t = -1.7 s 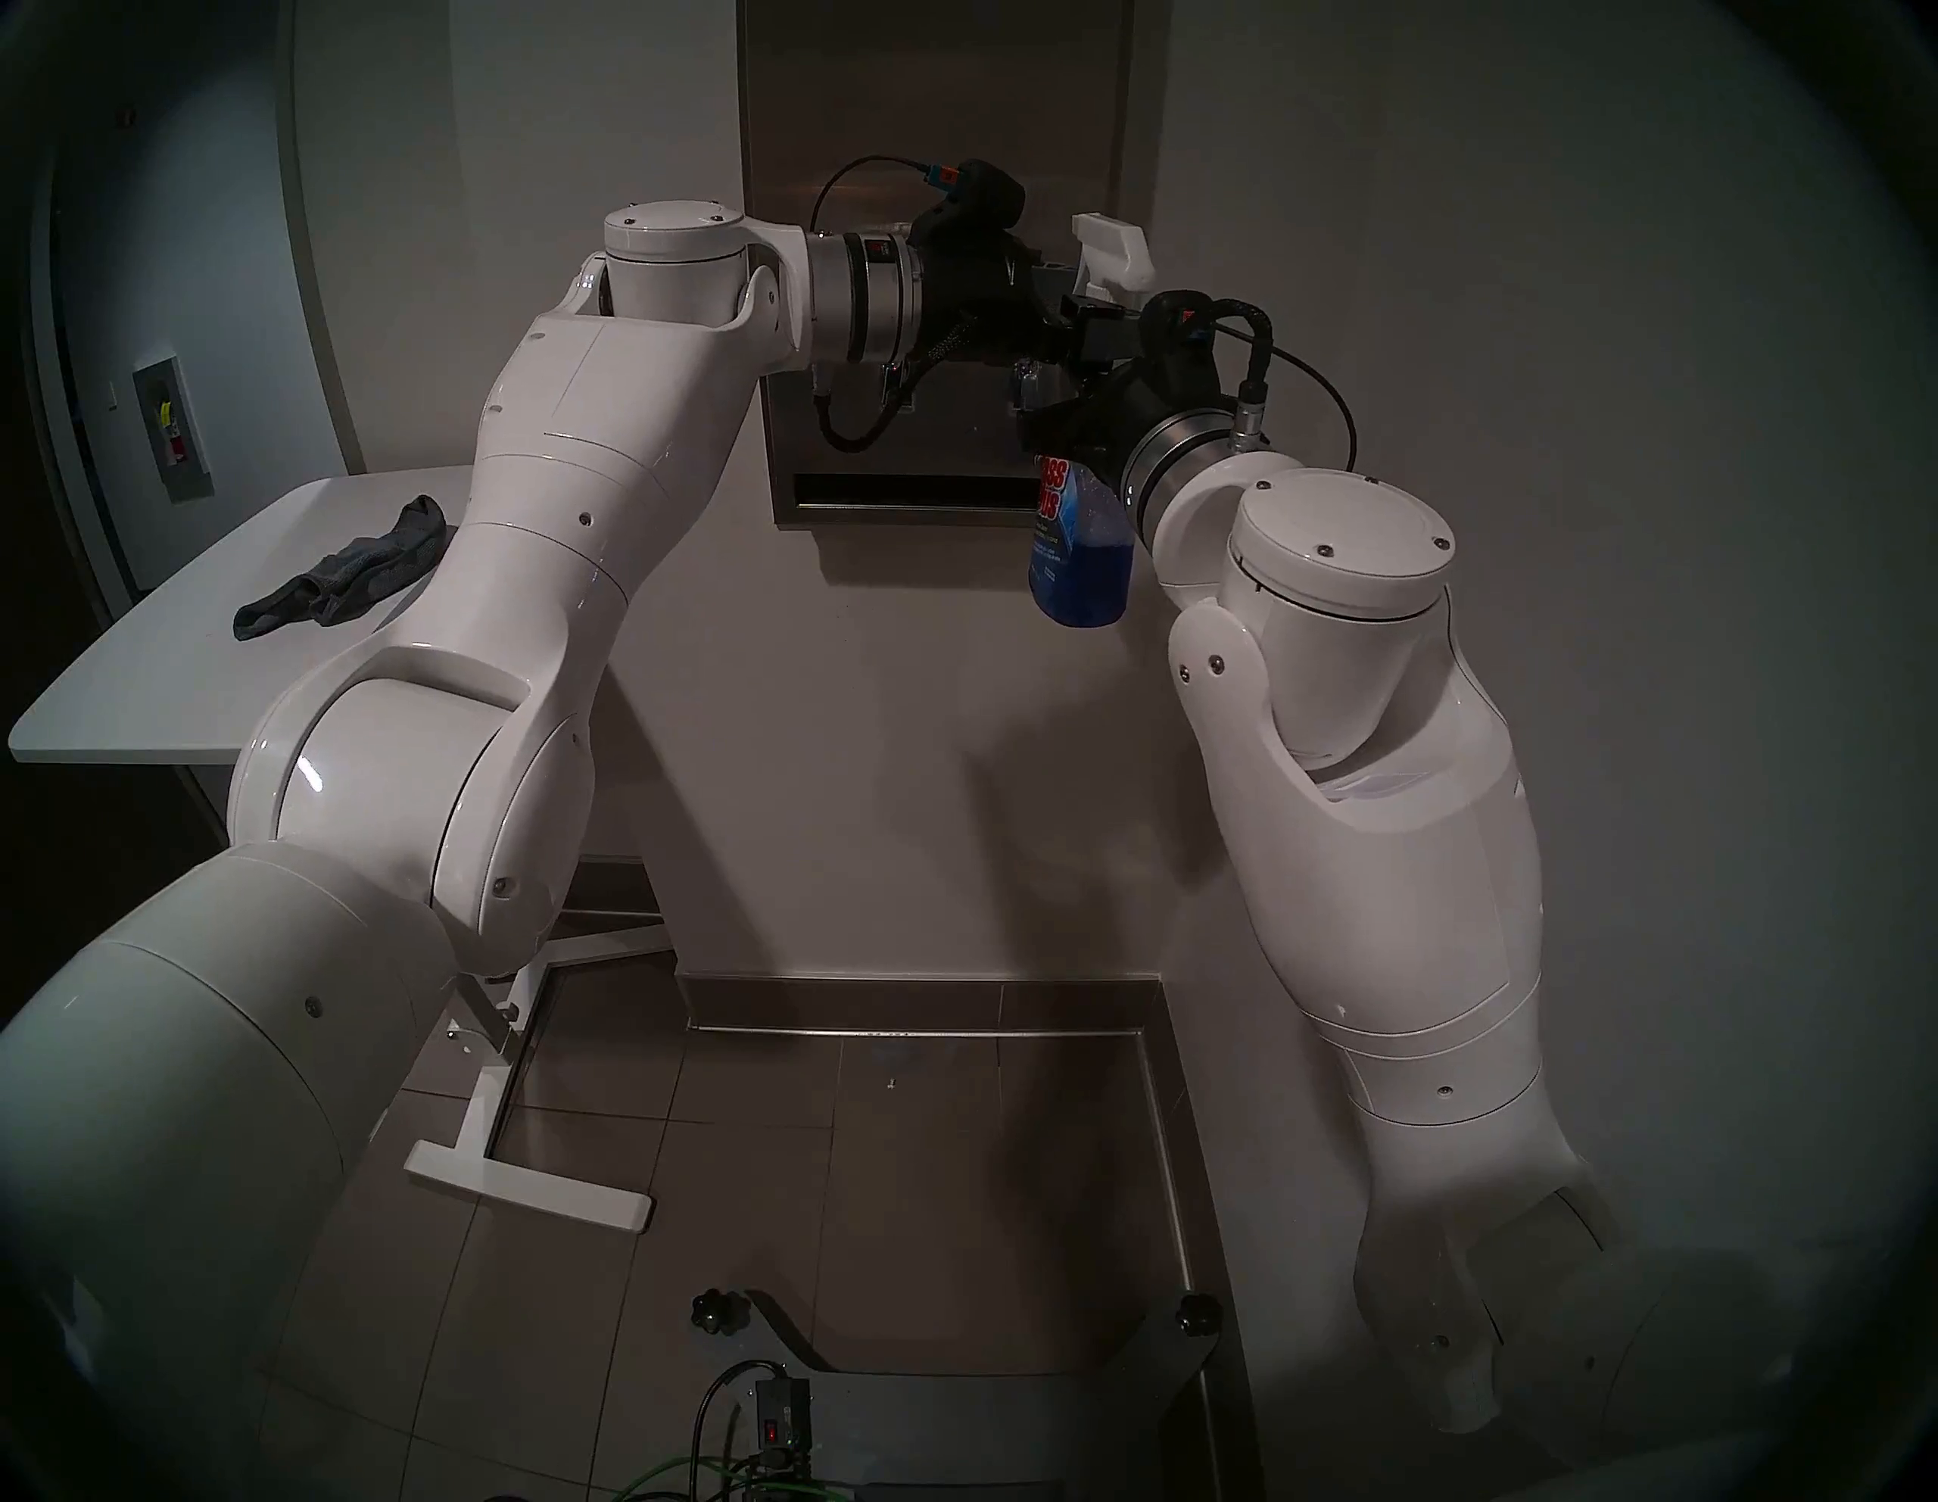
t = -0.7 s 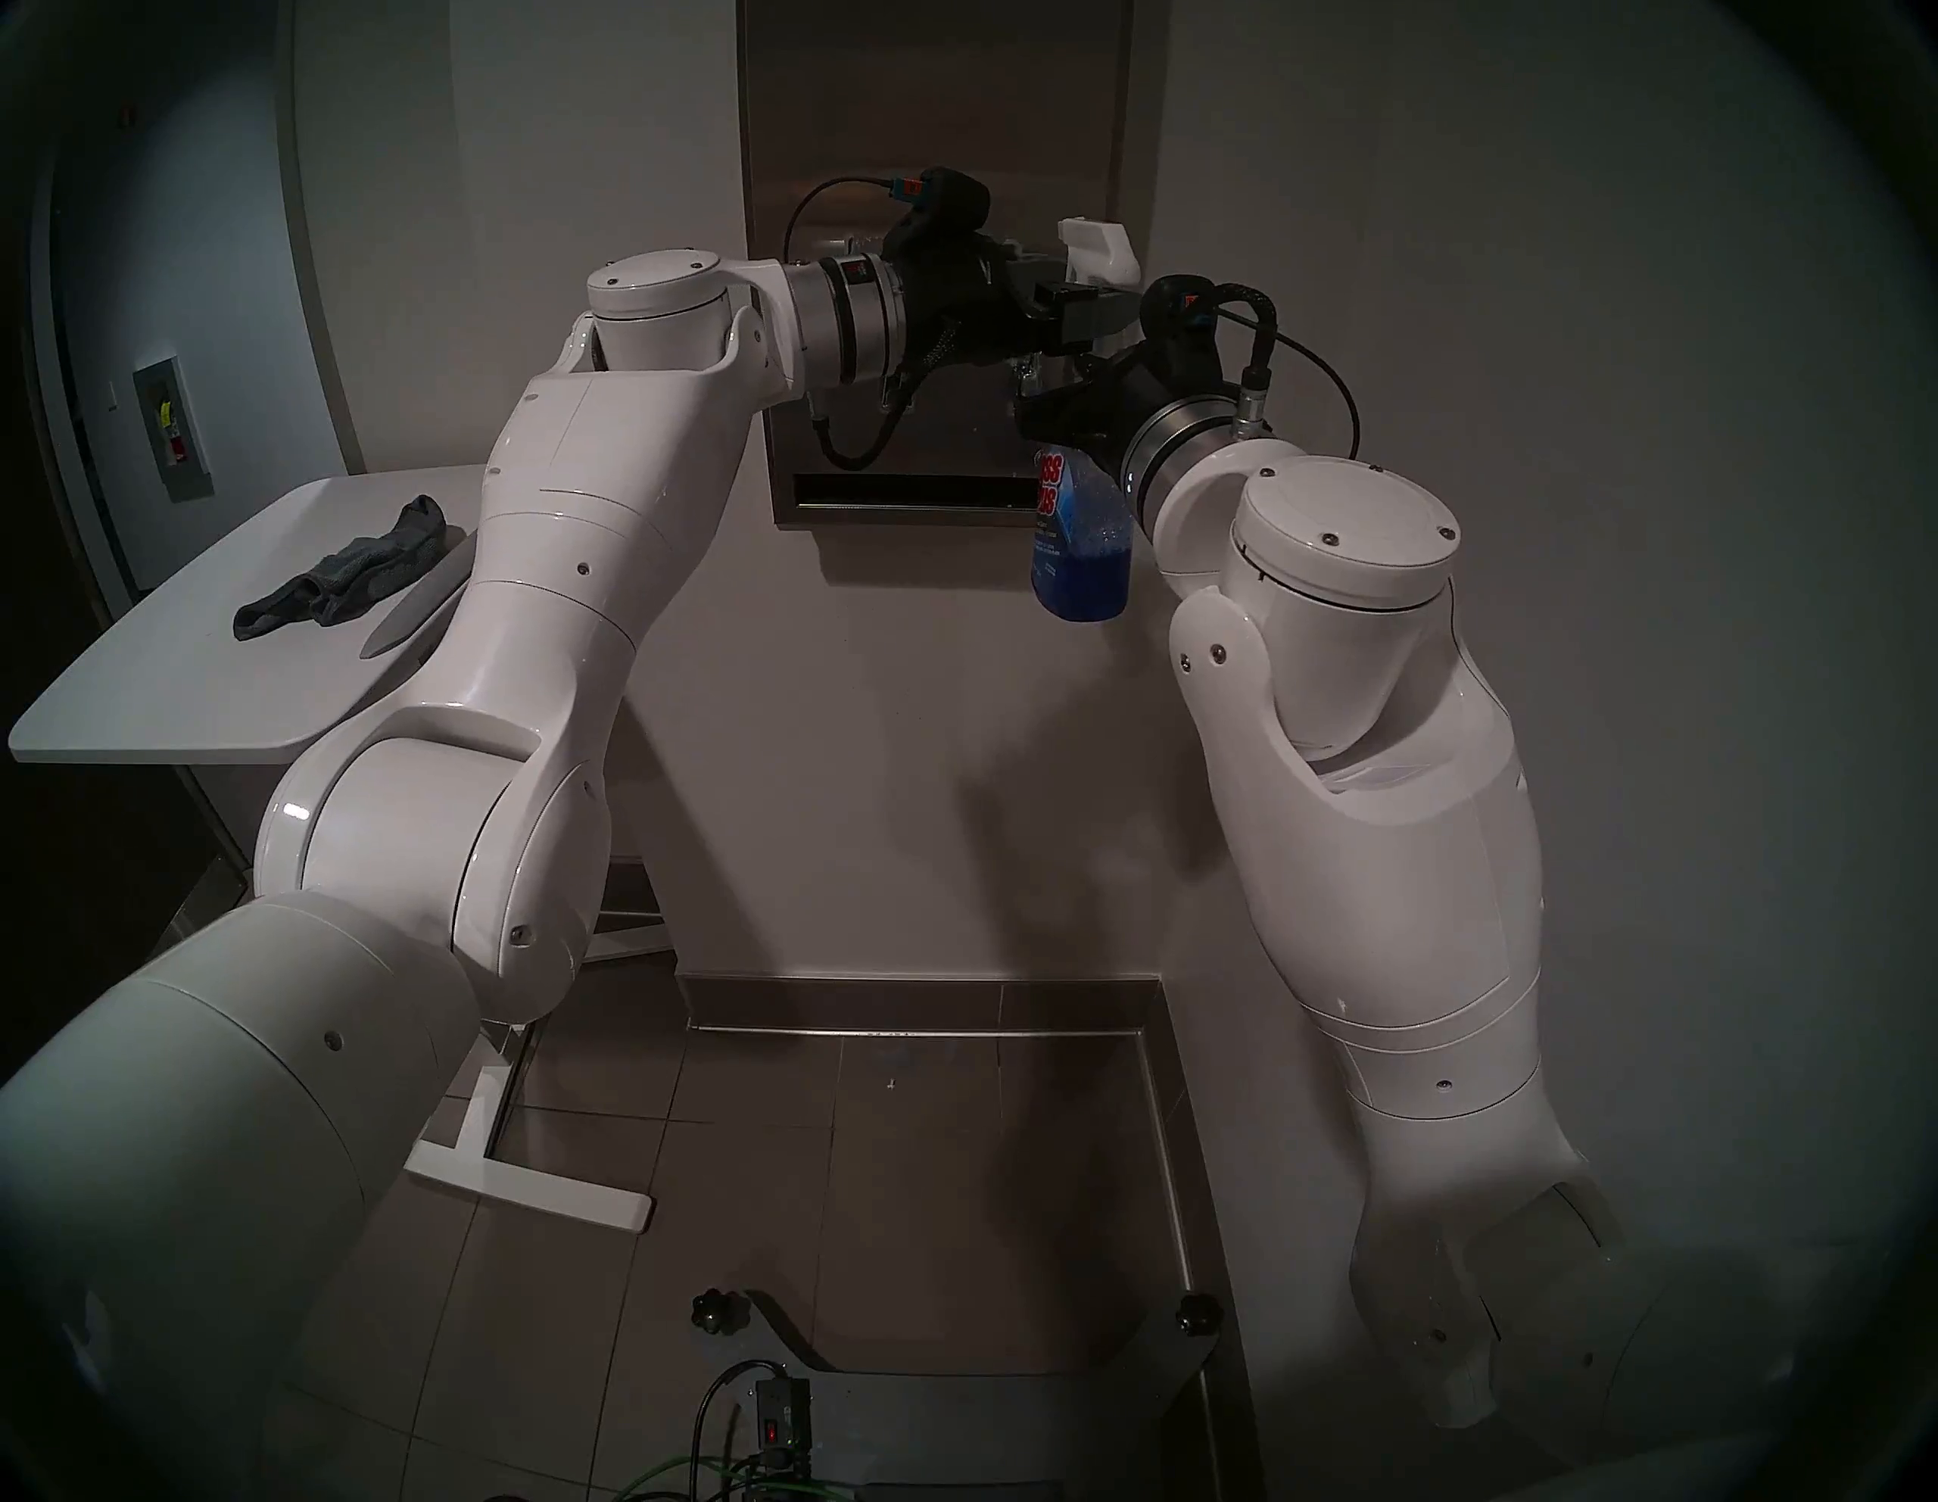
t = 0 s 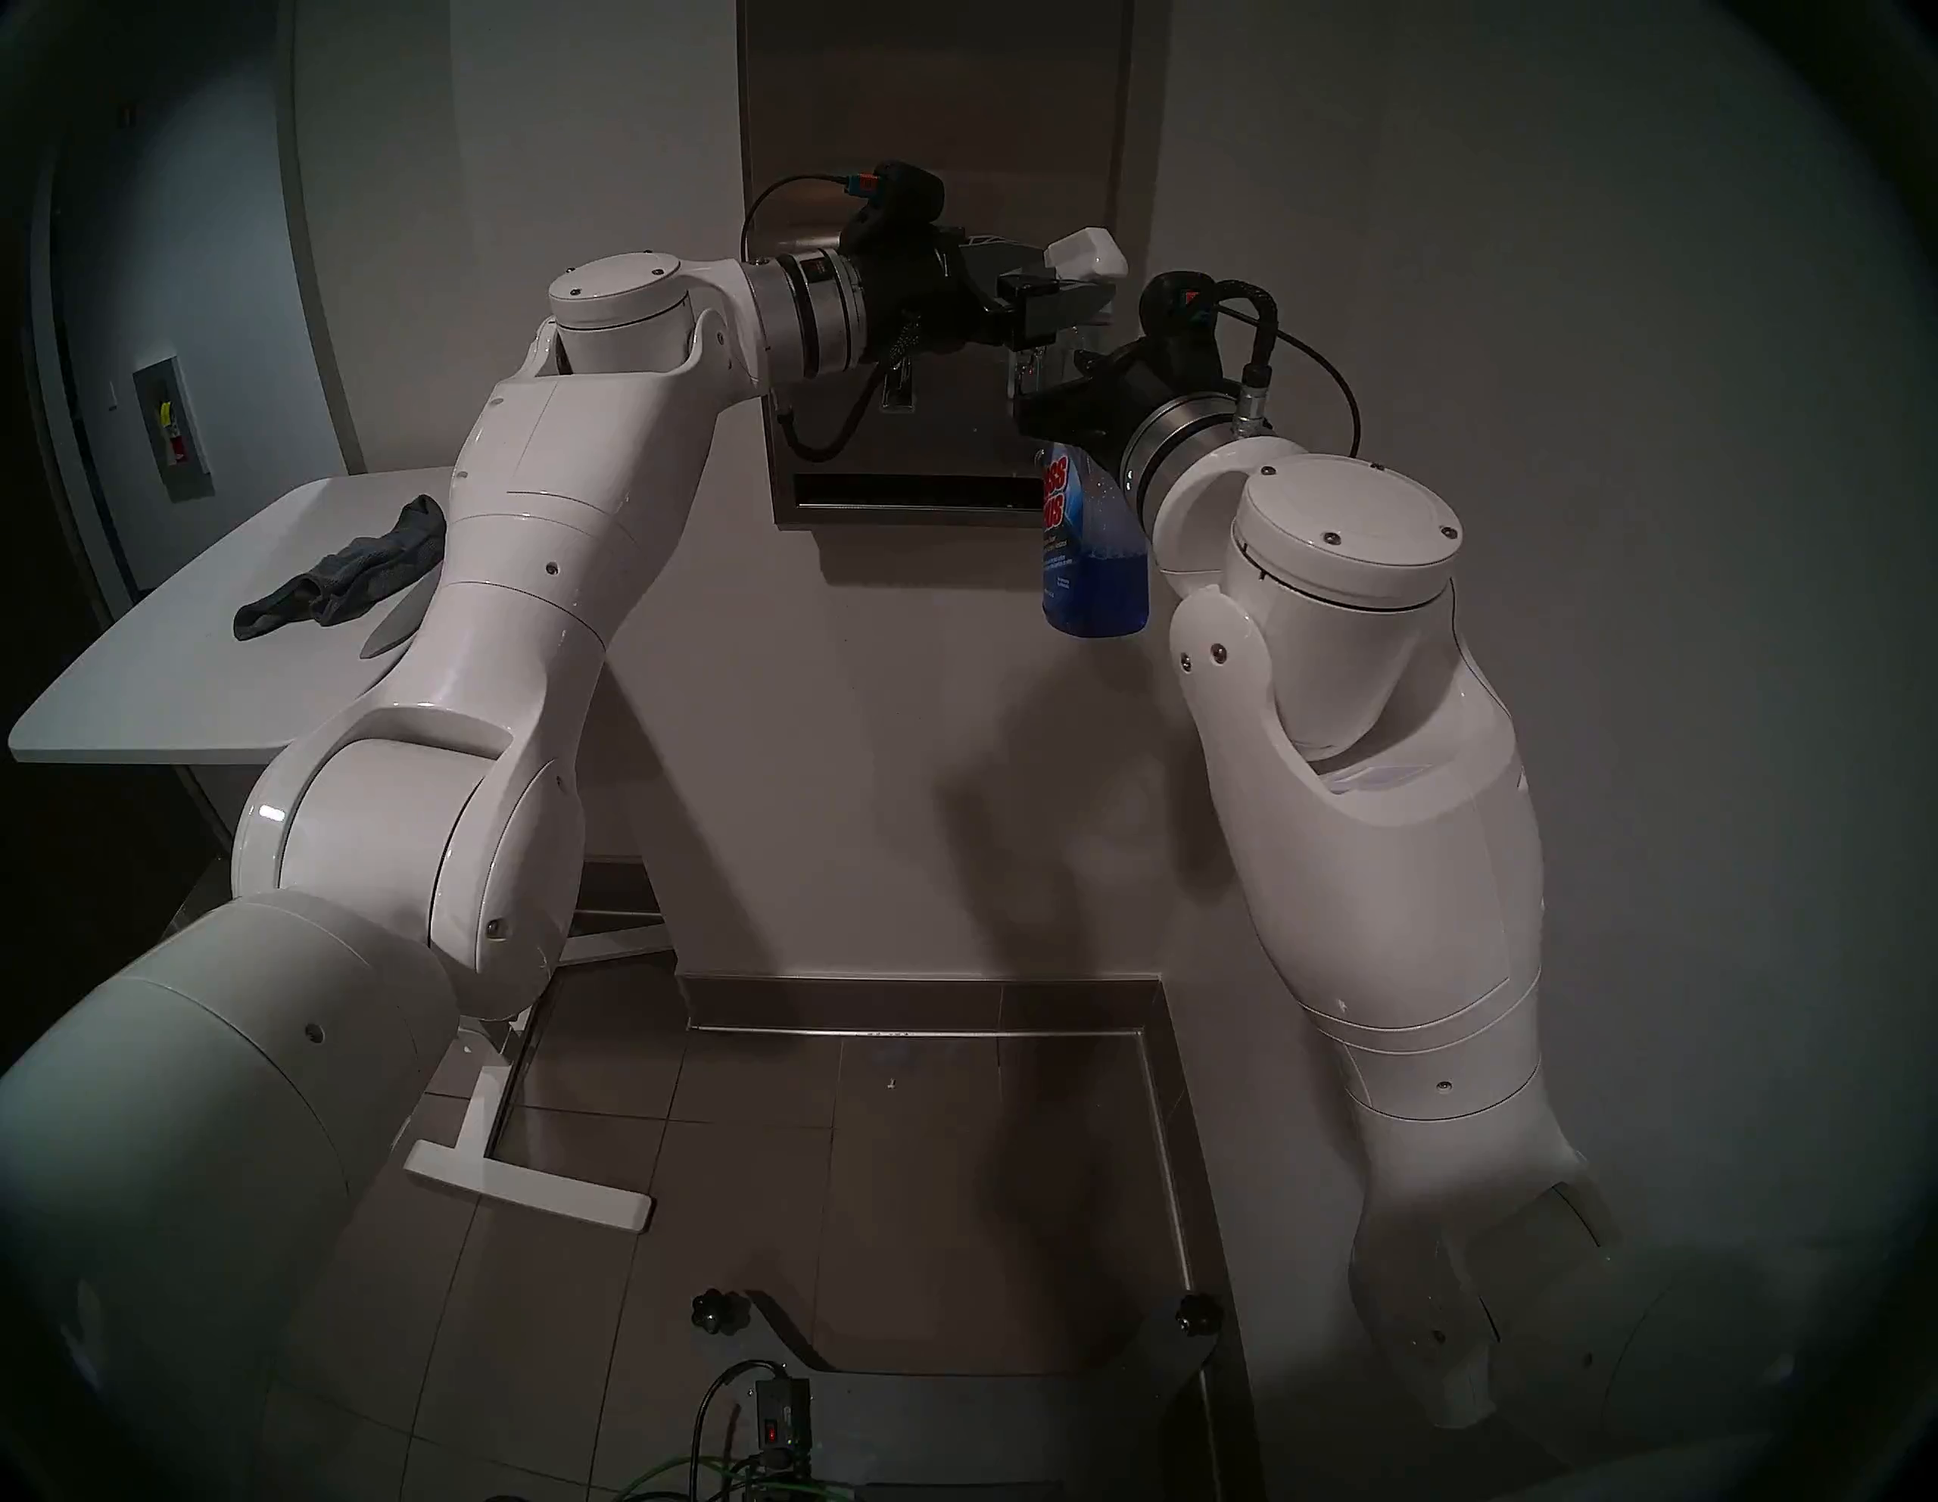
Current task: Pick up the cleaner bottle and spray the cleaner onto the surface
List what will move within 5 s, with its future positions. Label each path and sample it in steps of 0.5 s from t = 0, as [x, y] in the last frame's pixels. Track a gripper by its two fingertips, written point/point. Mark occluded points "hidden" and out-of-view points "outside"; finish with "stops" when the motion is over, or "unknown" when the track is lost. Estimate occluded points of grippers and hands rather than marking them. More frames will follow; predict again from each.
blue cleaner spray bottle: [1090, 466] [1090, 468] [1090, 470] [1090, 475] [1070, 494] [1042, 504] [982, 478] [923, 452] [881, 434] stops
robot's left gripper: [1001, 250]/[1058, 287] [1002, 253]/[1059, 290] [1001, 257]/[1057, 293] [1003, 283]/[1058, 302] [1021, 314]/[1077, 321] [1032, 356]/[1049, 358] [1009, 346]/[1024, 349] [934, 310]/[948, 313] [825, 280]/[840, 283] stops
robot's right gripper: [1115, 362]/[1092, 362] [1116, 363]/[1092, 364] [1114, 364]/[1091, 365] [1115, 371]/[1091, 371] [1124, 351]/[1100, 351] [1129, 311]/[1126, 310] stops

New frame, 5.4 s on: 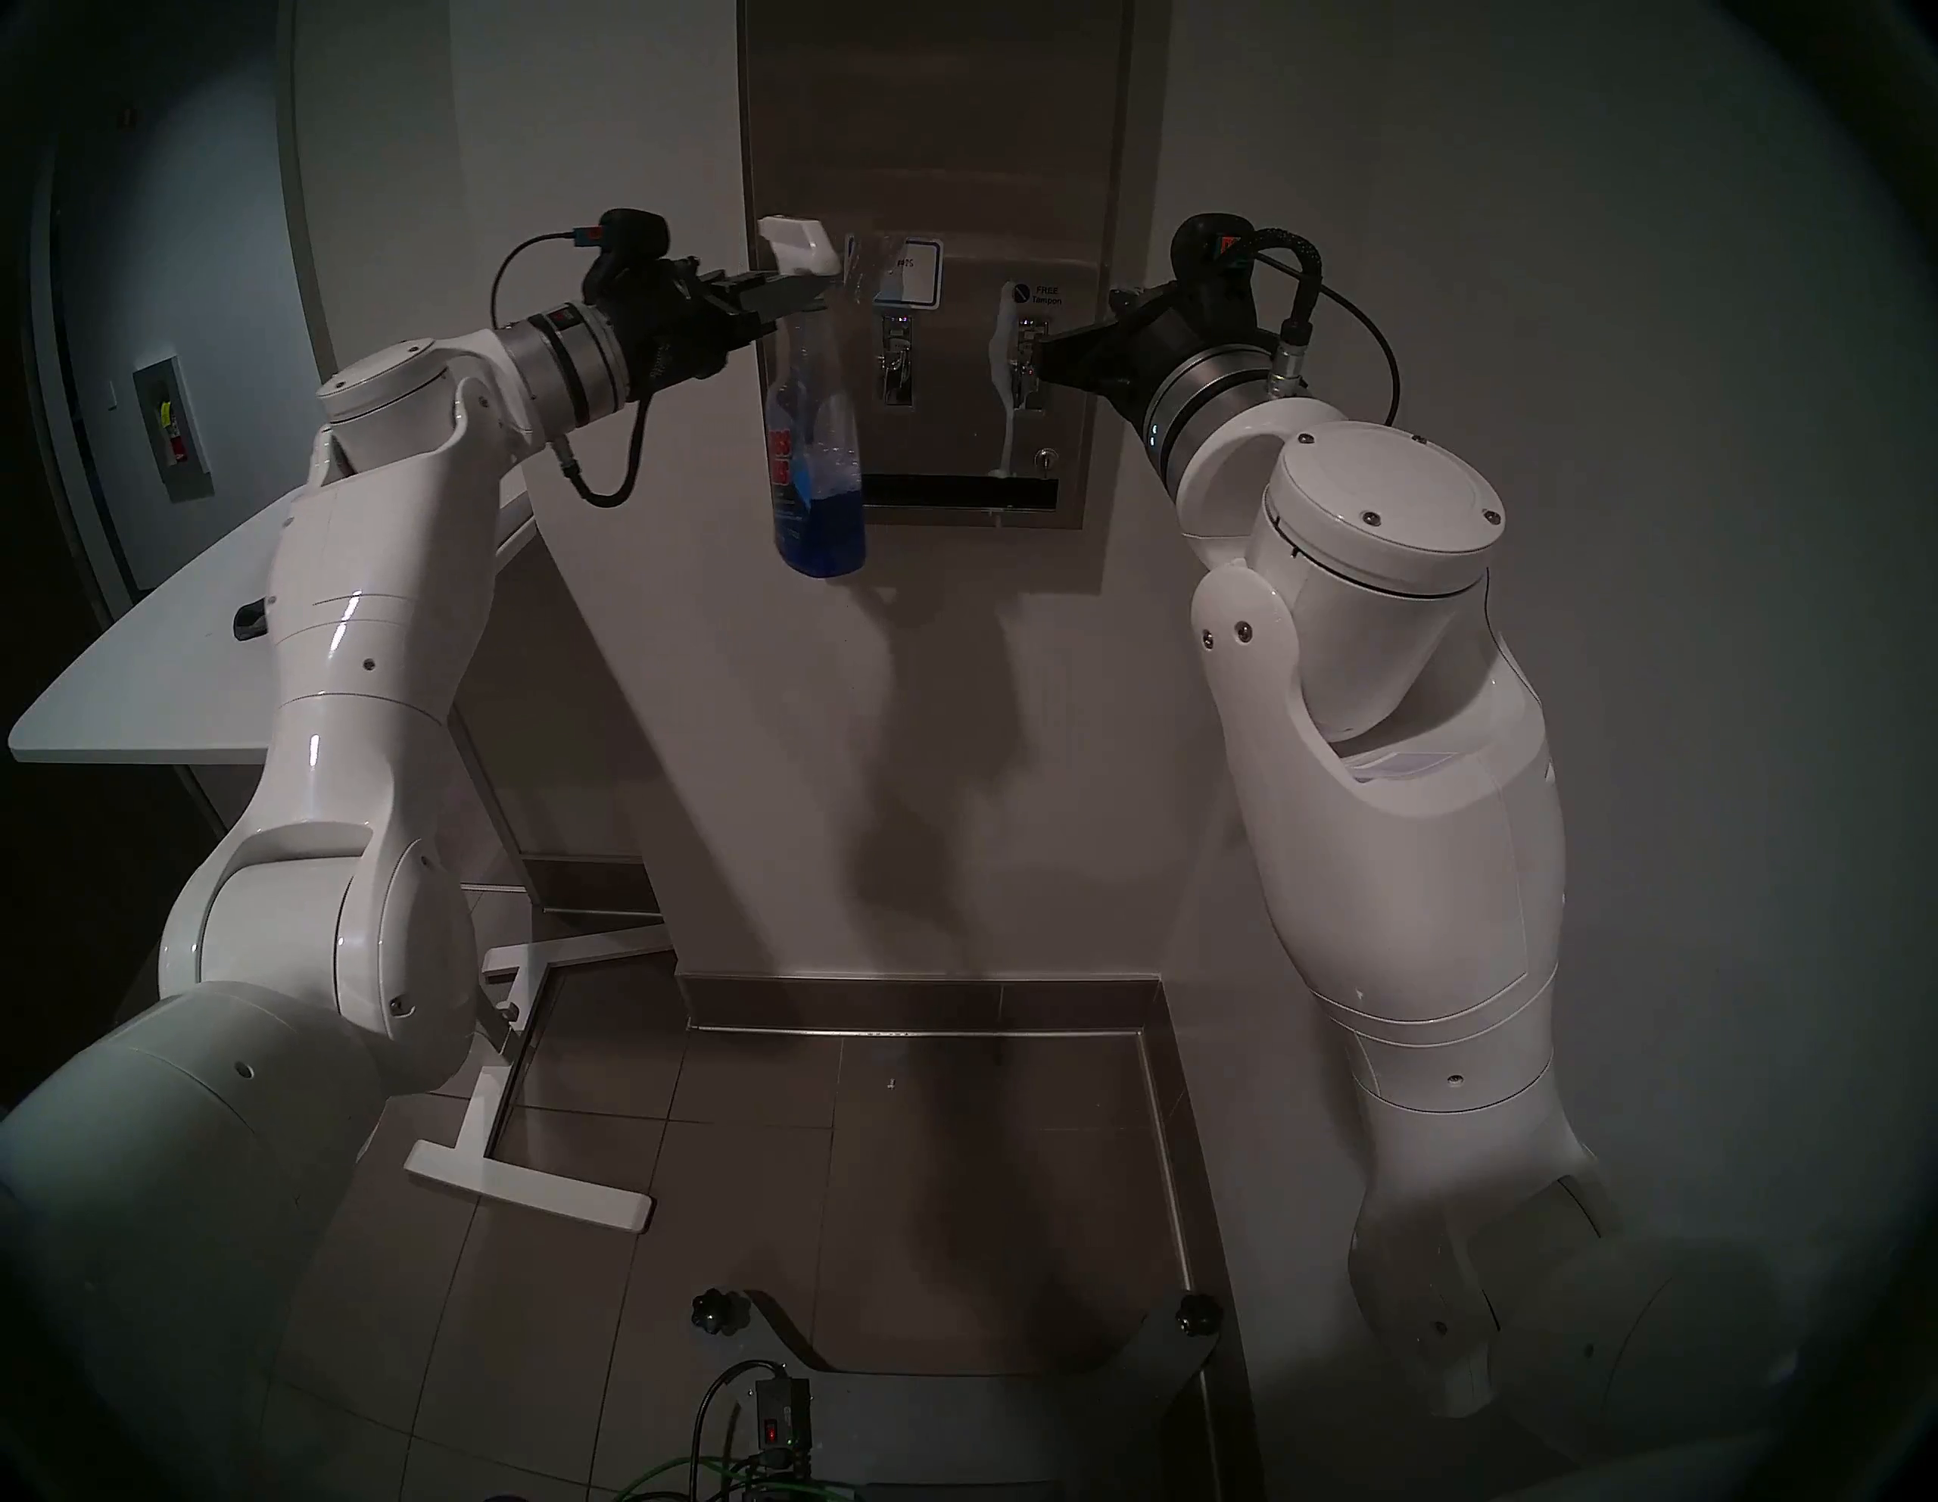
blue cleaner spray bottle: [809, 430] [654, 454] [512, 439] [402, 418] [299, 426] [219, 466] [184, 525] [165, 552] stops
robot's left gripper: [757, 281]/[772, 284] [602, 315]/[620, 320] [454, 294]/[475, 298] [328, 267]/[350, 267] [246, 291]/[264, 288] outside outside/[166, 402] outside/[155, 431] outside/[149, 451] [143, 471]/[193, 457] [144, 466]/[195, 450]

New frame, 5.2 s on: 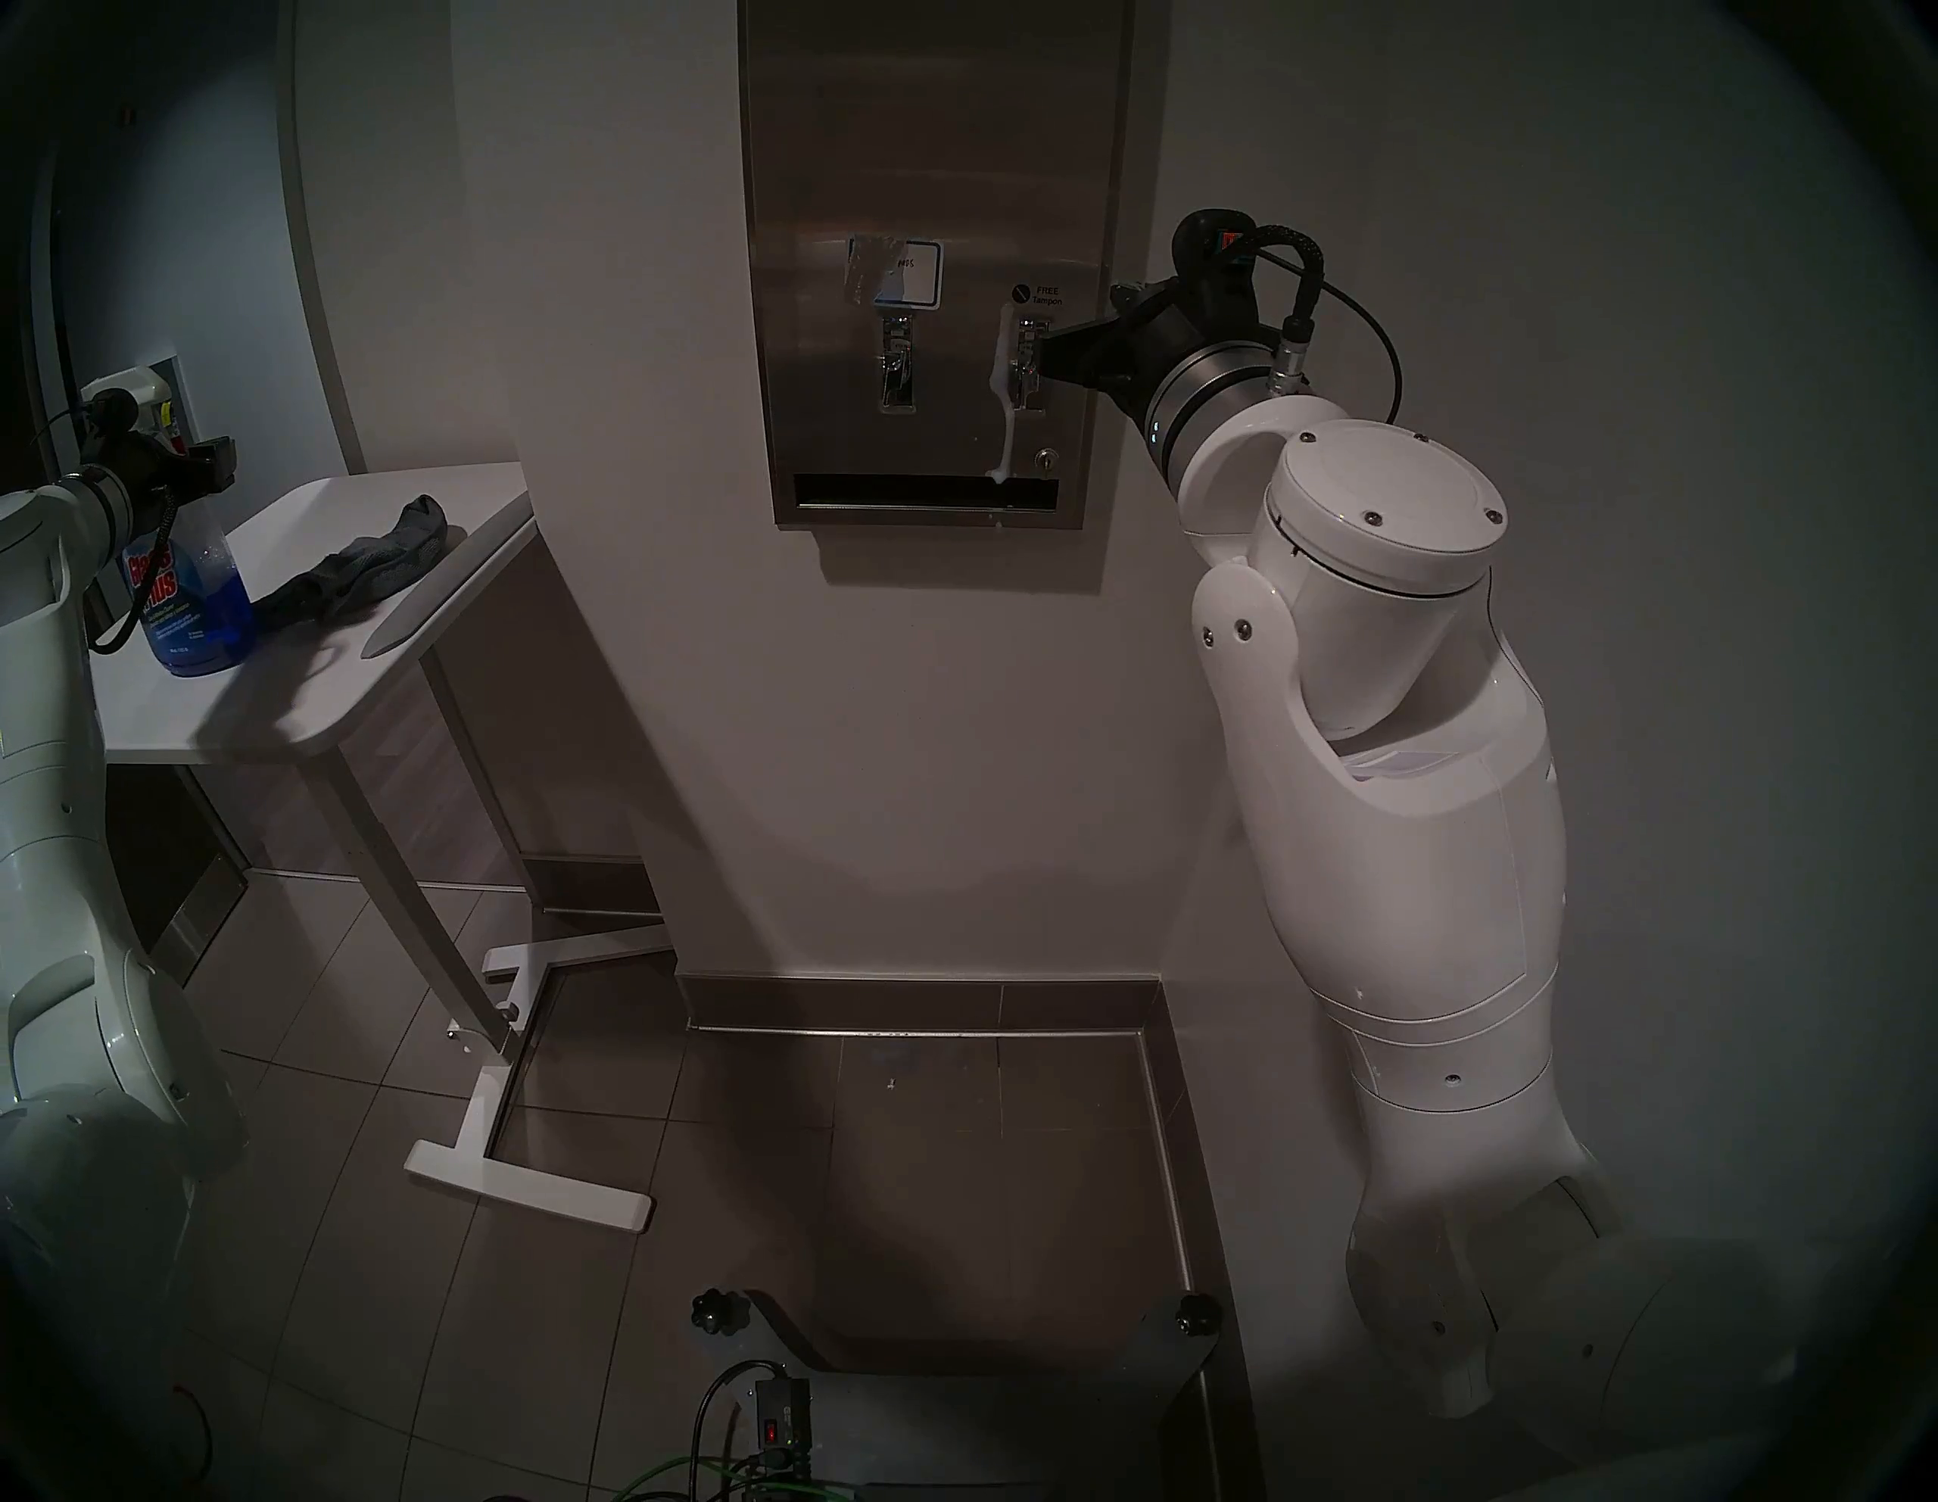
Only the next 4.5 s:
blue cleaner spray bottle: [176, 551] [200, 547] [225, 543] [235, 541] stops
robot's left gripper: [149, 464]/[206, 448] [166, 496]/[237, 483] [167, 484]/[238, 474] [158, 468]/[224, 455] [132, 511]/[190, 493] outside/[148, 465] outside [316, 252]/[402, 248] [615, 380]/[696, 386] [704, 423]/[784, 431]

